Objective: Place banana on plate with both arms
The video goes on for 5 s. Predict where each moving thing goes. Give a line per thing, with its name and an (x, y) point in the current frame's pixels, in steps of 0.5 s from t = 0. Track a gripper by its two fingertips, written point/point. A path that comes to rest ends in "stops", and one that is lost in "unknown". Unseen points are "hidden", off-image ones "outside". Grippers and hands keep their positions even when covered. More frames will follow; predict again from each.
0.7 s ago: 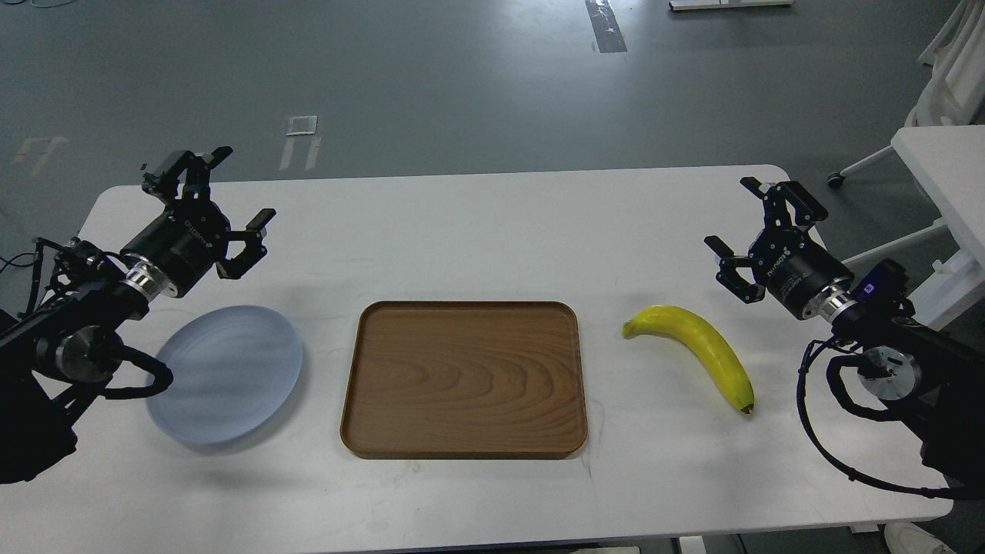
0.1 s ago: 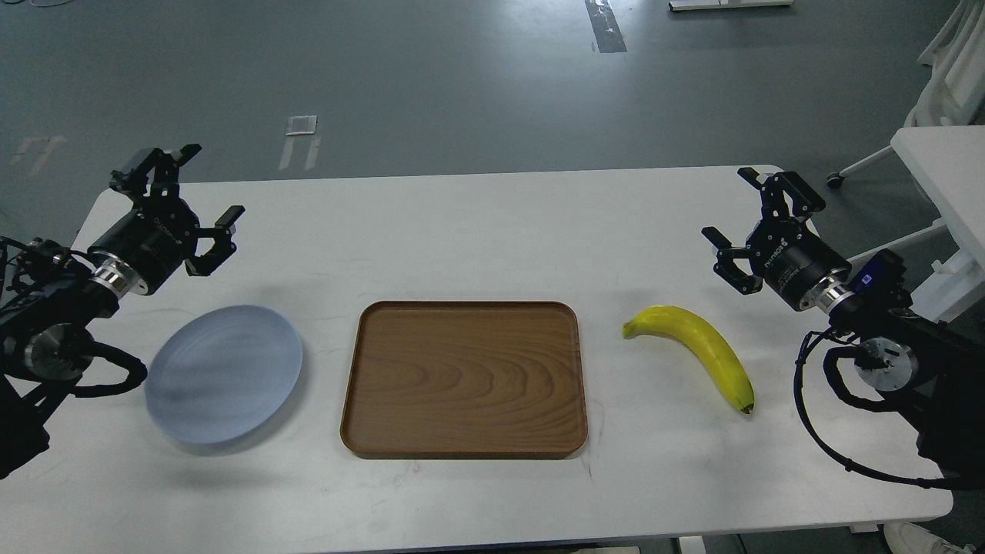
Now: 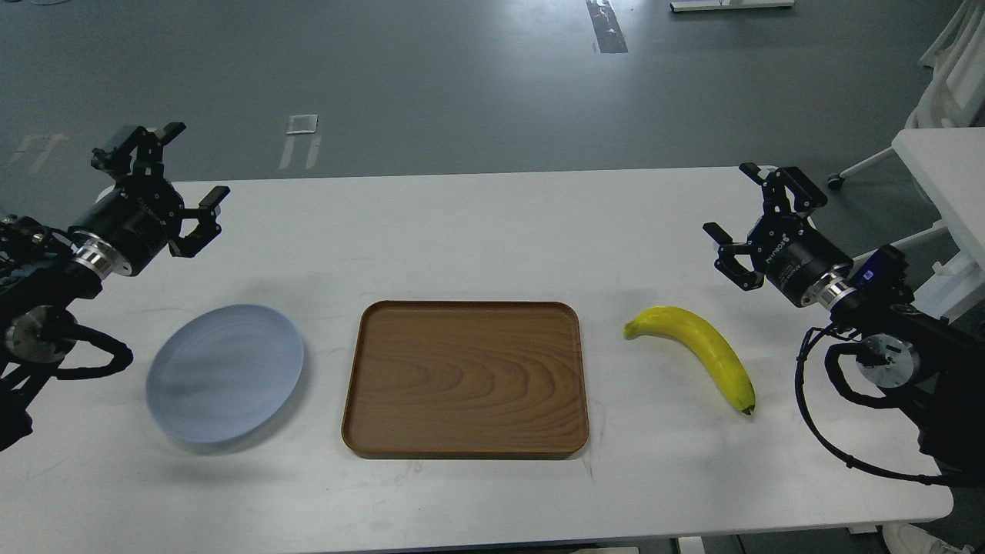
light blue plate: (225, 374) (225, 374) (225, 374) (225, 374) (233, 379) (246, 354) (307, 283) (376, 317) (446, 351) (473, 366) (472, 368)
robot's left gripper: (170, 129)/(218, 187) (242, 131)/(230, 171) (206, 339)/(156, 325) (196, 358)/(150, 352) (176, 361)/(175, 360) (170, 363)/(170, 363) (256, 239)/(256, 239) (420, 281)/(420, 281) (424, 312)/(424, 312) (445, 321)/(419, 303) (461, 210)/(423, 225)

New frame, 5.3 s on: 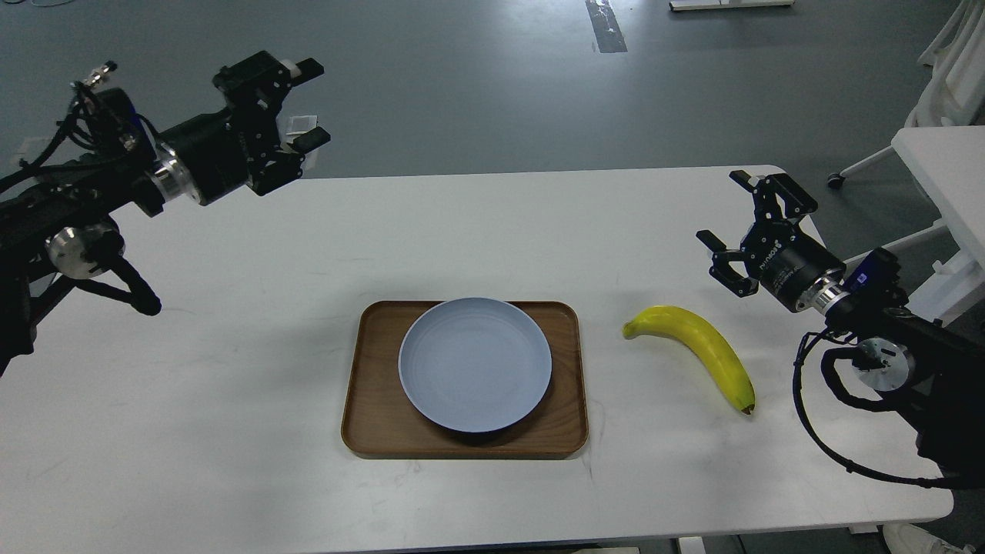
yellow banana: (699, 348) (699, 348) (699, 348) (699, 348) (699, 348) (699, 348) (682, 340) (587, 277) (501, 312) (487, 342) (486, 345)
robot's left gripper: (298, 54)/(314, 120) (170, 158)/(217, 212) (166, 163)/(214, 216) (160, 158)/(208, 212) (157, 157)/(205, 211) (150, 155)/(199, 209) (141, 149)/(190, 204) (137, 146)/(187, 202) stops
robot's right gripper: (736, 175)/(703, 230) (728, 183)/(697, 239) (674, 149)/(679, 200) (657, 267)/(701, 258) (686, 340)/(729, 316) (687, 357)/(722, 336) (701, 351)/(708, 346) (615, 265)/(623, 259) (494, 322)/(504, 316) (487, 339)/(512, 324) (465, 298)/(511, 285)

